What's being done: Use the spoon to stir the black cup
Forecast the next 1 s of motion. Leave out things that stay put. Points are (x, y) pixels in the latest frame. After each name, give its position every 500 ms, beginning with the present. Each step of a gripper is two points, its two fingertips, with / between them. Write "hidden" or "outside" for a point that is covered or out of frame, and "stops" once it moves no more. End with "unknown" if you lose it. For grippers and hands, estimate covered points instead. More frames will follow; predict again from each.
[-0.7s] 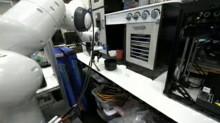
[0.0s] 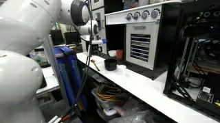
gripper: (99, 56)/(92, 57) (100, 45)/(91, 46) (101, 40)/(91, 42)

